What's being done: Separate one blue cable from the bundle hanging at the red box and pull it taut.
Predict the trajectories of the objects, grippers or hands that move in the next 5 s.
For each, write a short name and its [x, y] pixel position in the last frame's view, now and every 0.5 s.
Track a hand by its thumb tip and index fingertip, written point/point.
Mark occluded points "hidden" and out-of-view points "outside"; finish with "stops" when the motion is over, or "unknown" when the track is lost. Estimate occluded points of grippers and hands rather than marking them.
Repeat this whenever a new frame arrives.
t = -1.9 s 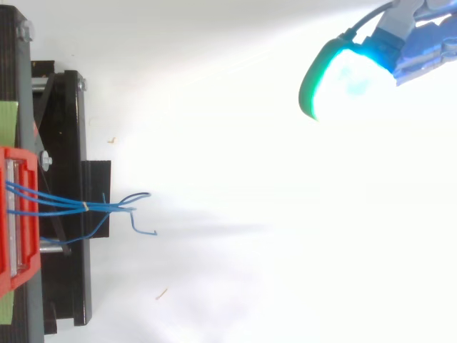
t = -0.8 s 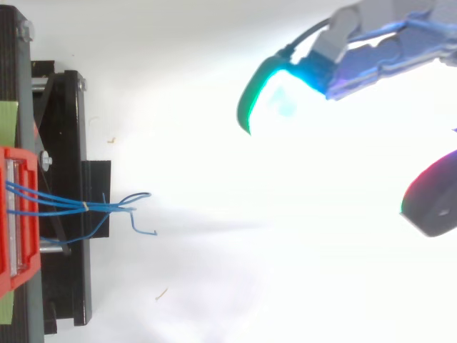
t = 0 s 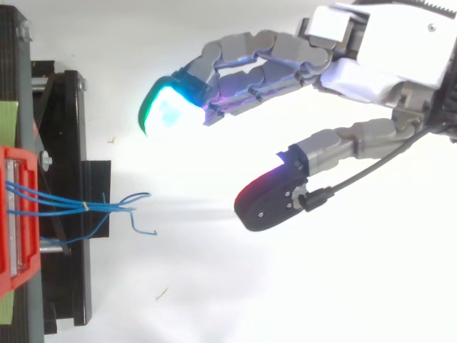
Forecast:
blue cable: [82, 203] [82, 203] [82, 203] [82, 203] [83, 202] [84, 200] [86, 199] [87, 195] [87, 185] [84, 192] [84, 204]
blue cable: [73, 206] [73, 206] [73, 206] [73, 206] [74, 205] [75, 203] [76, 202] [75, 198] [75, 189] [74, 195] [74, 205]
blue cable: [74, 212] [74, 212] [74, 212] [74, 212] [75, 210] [76, 209] [77, 207] [77, 204] [78, 196] [76, 200] [76, 209]
five-fingered robot hand: [235, 208]/[153, 139] [216, 216]/[142, 144] [173, 235]/[111, 182] [130, 254]/[80, 219] [120, 256]/[77, 229] [119, 252]/[82, 233] [118, 249]/[87, 237] [115, 244]/[84, 231] [116, 231]/[85, 218] [118, 228]/[88, 217] [117, 245]/[82, 234]

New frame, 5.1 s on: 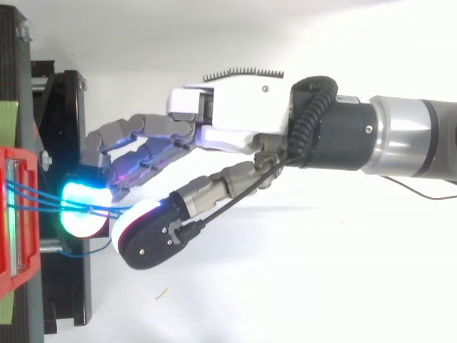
blue cable: [84, 207] [91, 206] [97, 205] [104, 206] [111, 207] [114, 208] [114, 208] [116, 203] [117, 203] [118, 200] [119, 197]
blue cable: [74, 207] [78, 207] [82, 207] [86, 208] [89, 209] [91, 210] [91, 209] [91, 204] [92, 205] [93, 204] [94, 201]
blue cable: [76, 211] [81, 211] [86, 211] [91, 212] [96, 214] [99, 215] [99, 215] [99, 212] [100, 213] [101, 210] [102, 207]
five-fingered robot hand: [117, 249]/[81, 237] [115, 245]/[91, 239] [113, 240]/[100, 240] [117, 243]/[110, 241] [128, 255]/[119, 243] [121, 241]/[122, 242] [130, 258]/[123, 242] [119, 232]/[123, 237] [123, 246]/[126, 237] [121, 242]/[129, 234] [119, 235]/[131, 232]

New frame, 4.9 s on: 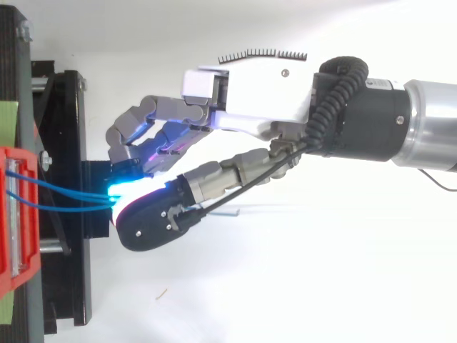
blue cable: [102, 207] [102, 208] [102, 208] [104, 207] [102, 206] [103, 208] [102, 208] [102, 212] [99, 221] [96, 232] [93, 239]
five-fingered robot hand: [116, 230]/[131, 232] [133, 256]/[131, 232] [111, 211]/[130, 231] [118, 237]/[132, 230] [104, 187]/[132, 231] [114, 222]/[133, 232] [111, 217]/[132, 233] [109, 216]/[131, 234] [114, 232]/[131, 235] [127, 250]/[134, 236] [131, 254]/[134, 236]

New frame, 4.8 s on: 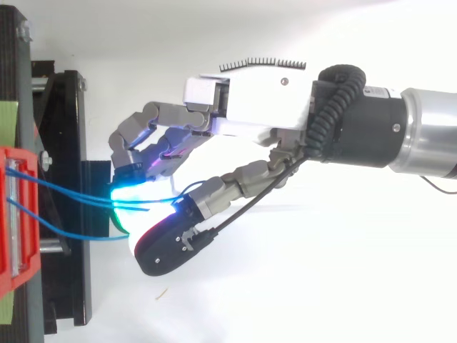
blue cable: [94, 204] [94, 205] [94, 205] [94, 204] [94, 204] [93, 204] [93, 208] [92, 212] stops
blue cable: [94, 239] [91, 240] [88, 242] [86, 242] [86, 243] stops
five-fingered robot hand: [135, 260]/[135, 236] [125, 245]/[133, 236] [114, 231]/[132, 236] [112, 226]/[130, 235] [113, 223]/[129, 234] [113, 222]/[128, 232] [116, 233]/[128, 233] [120, 243]/[128, 233] [125, 255]/[126, 232] [115, 230]/[124, 232] [111, 221]/[124, 233]

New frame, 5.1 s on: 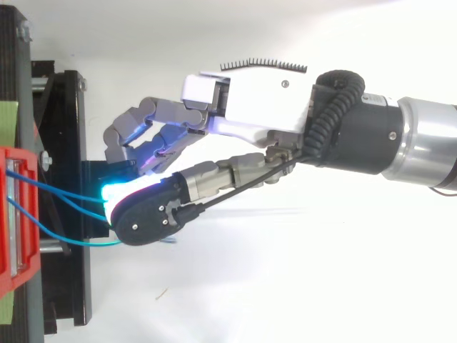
blue cable: [119, 202] [119, 202] [119, 202] [119, 202] [119, 202] [121, 203] [126, 210] [129, 214] [126, 222] [128, 224] [130, 225]
blue cable: [90, 214] [90, 214] [89, 217] [89, 215] [88, 215] [87, 217] [83, 223] [83, 224] [81, 229] [82, 231] [84, 234]
blue cable: [83, 243] [83, 243] [83, 243] [83, 243] [82, 243] [81, 242] [79, 243] [79, 244] [77, 248] [78, 250] [79, 253]
five-fingered robot hand: [111, 222]/[124, 233] [127, 261]/[126, 232] [148, 282]/[125, 232] [116, 236]/[126, 232] [112, 219]/[127, 233] [109, 210]/[128, 235] [112, 227]/[127, 239] [113, 234]/[127, 242] [116, 242]/[125, 244] [119, 241]/[130, 245] [122, 241]/[136, 246]

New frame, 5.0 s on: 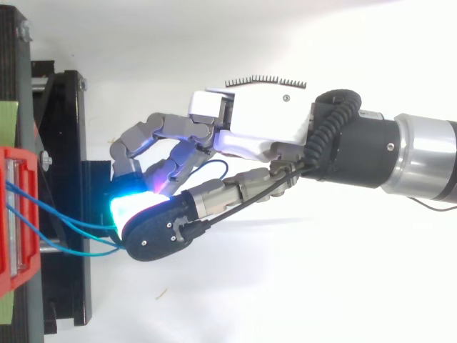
blue cable: [130, 225] [130, 226] [130, 227] [130, 227] [130, 229] [135, 232] [148, 228] [155, 224] stops
blue cable: [84, 234] [83, 234] [83, 233] [83, 232] [83, 229] [83, 231] [79, 222] [77, 215] stops
five-fingered robot hand: [122, 241]/[136, 246] [122, 242]/[136, 247] [122, 242]/[135, 247] [122, 242]/[135, 247] [121, 244]/[134, 249] [134, 256]/[143, 256] [169, 251]/[167, 249] [186, 243]/[179, 243] [185, 246]/[179, 244] stops

